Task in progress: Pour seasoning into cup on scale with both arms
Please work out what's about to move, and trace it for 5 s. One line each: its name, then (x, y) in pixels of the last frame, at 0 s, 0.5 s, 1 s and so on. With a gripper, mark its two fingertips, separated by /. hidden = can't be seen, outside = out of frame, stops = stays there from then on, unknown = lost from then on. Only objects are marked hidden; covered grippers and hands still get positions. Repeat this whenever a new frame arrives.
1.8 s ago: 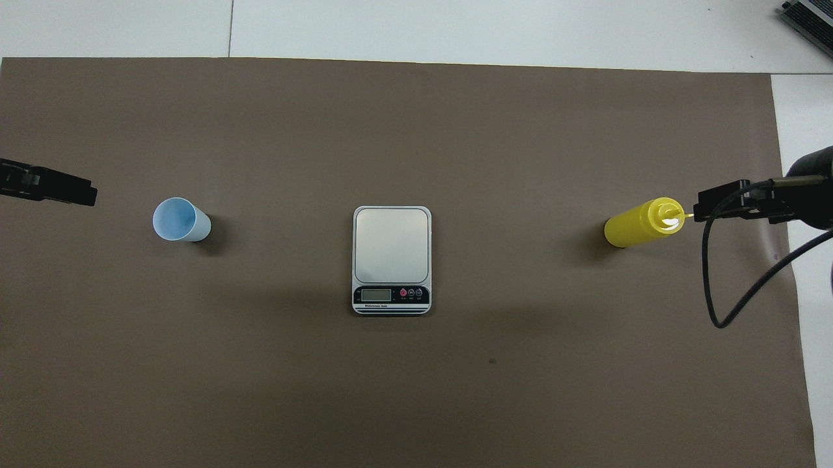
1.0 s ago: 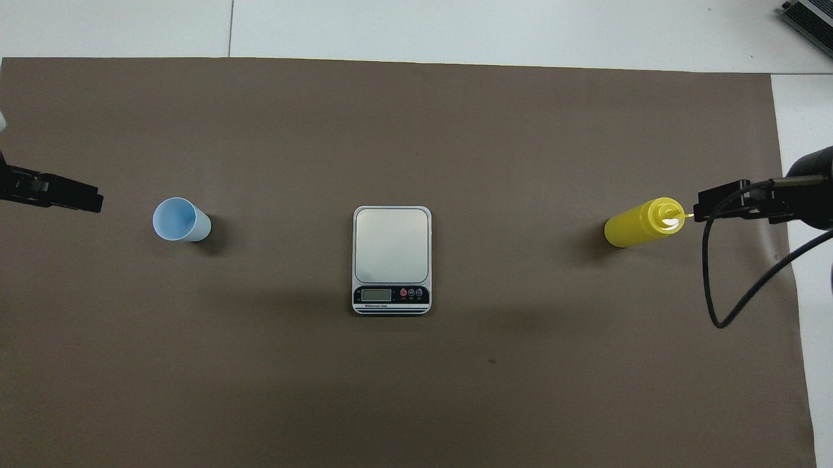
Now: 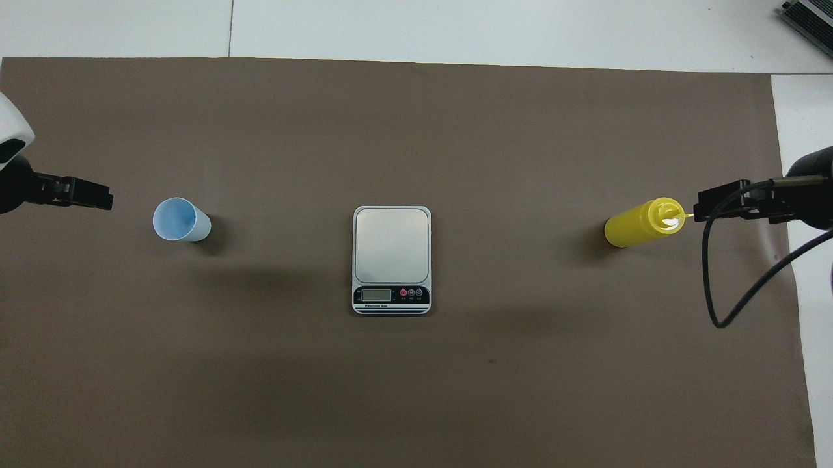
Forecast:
light blue cup: (182, 220) (182, 220) (182, 220) (182, 219) (178, 213) (181, 190) (262, 191) (346, 214) (380, 222) (386, 221) (389, 224)
robot's left gripper: (125, 195)/(68, 198) (160, 211)/(110, 223) (175, 214)/(129, 228) (172, 221)/(155, 227) (154, 210)/(152, 210) (170, 180)/(168, 180) (261, 194)/(259, 194) (324, 216)/(322, 217) (364, 227)/(362, 228) stops

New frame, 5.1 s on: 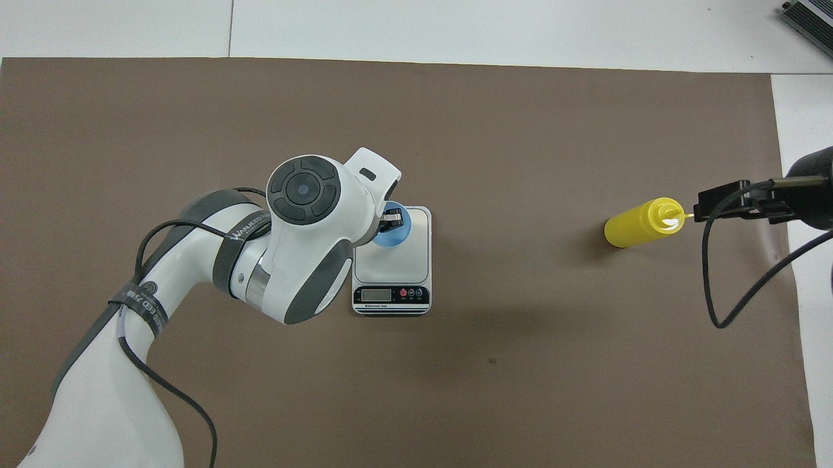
robot's left gripper: (369, 230)/(368, 230) (370, 232)/(366, 232) (381, 226)/(348, 232) (325, 201)/(269, 207) (215, 204)/(153, 198) (141, 210)/(78, 200) (91, 224)/(18, 215) (76, 225)/(1, 217) stops
robot's right gripper: (771, 214)/(700, 212) (771, 214)/(700, 212) (771, 214)/(700, 212) (771, 214)/(700, 212) (771, 214)/(700, 212) (771, 216)/(700, 214) (779, 219)/(713, 228) (790, 222)/(739, 248) (772, 232)/(741, 265) (725, 226)/(706, 263) (695, 218)/(679, 256)

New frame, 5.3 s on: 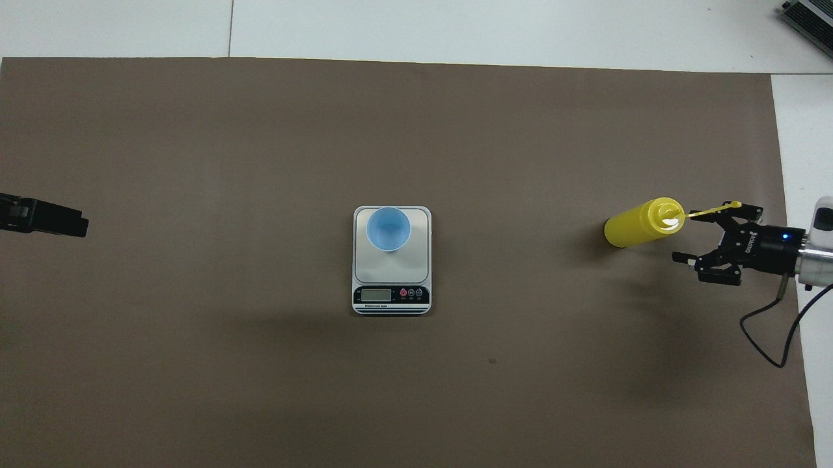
yellow squeeze bottle: (644, 222) (640, 220) (637, 217) (633, 207) (615, 190) (590, 183) (560, 178) (513, 169) (487, 170) (480, 182) (476, 193)
robot's left gripper: (70, 225)/outside (65, 225)/outside (67, 210)/outside (65, 209)/outside stops
robot's right gripper: (674, 210)/(658, 248) (640, 199)/(624, 235) (625, 197)/(611, 231) (619, 198)/(609, 221) (599, 176)/(589, 195) (566, 173)/(555, 193) (540, 164)/(528, 186) (503, 157)/(490, 180) (486, 153)/(477, 178) (475, 163)/(472, 189) (476, 172)/(478, 197)

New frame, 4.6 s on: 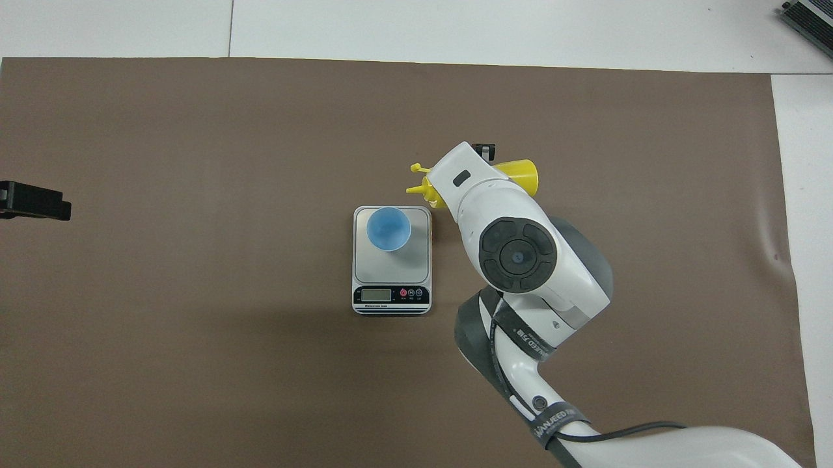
yellow squeeze bottle: (479, 185) (475, 195) (469, 194) (465, 194) (463, 196) (461, 197) (462, 193) (473, 190) (486, 190) (500, 188) (559, 181)
robot's left gripper: (59, 209)/outside (59, 209)/outside (59, 209)/outside (59, 209)/outside (59, 209)/outside (59, 209)/outside (59, 209)/outside (59, 209)/outside (77, 212)/(0, 212) (86, 214)/(10, 215) (76, 215)/(0, 217)
robot's right gripper: (476, 165)/(473, 190) (475, 176)/(478, 201) (463, 182)/(469, 206) (461, 176)/(469, 199) (459, 178)/(468, 201) (459, 177)/(467, 200) (461, 171)/(468, 195) (474, 166)/(476, 191) (487, 172)/(482, 198) (517, 166)/(514, 193) (561, 163)/(559, 189)

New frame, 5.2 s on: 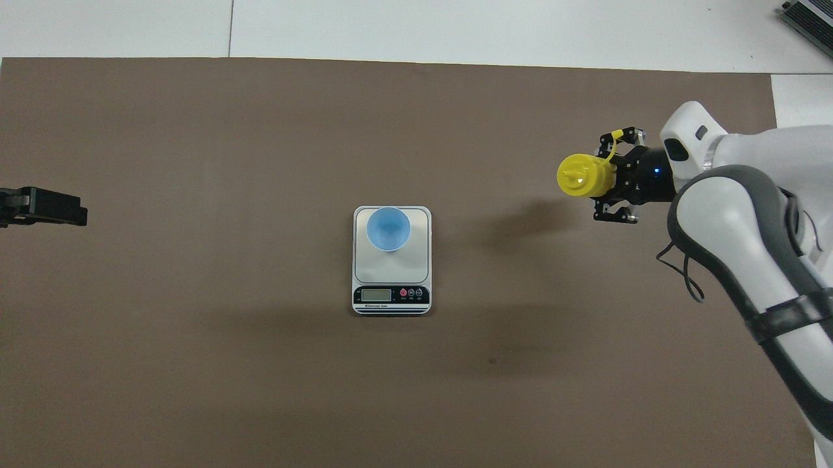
yellow squeeze bottle: (594, 179) (625, 194) (630, 215) (635, 226) (644, 240) (652, 251) (658, 255) stops
robot's right gripper: (582, 165)/(580, 191) (615, 178)/(608, 202) (613, 207)/(605, 229) (624, 229)/(617, 250) (636, 221)/(623, 260) (654, 241)/(647, 287) (714, 237)/(719, 286) (758, 213)/(758, 266) (780, 183)/(764, 239) (743, 206)/(694, 238) (731, 204)/(660, 215)

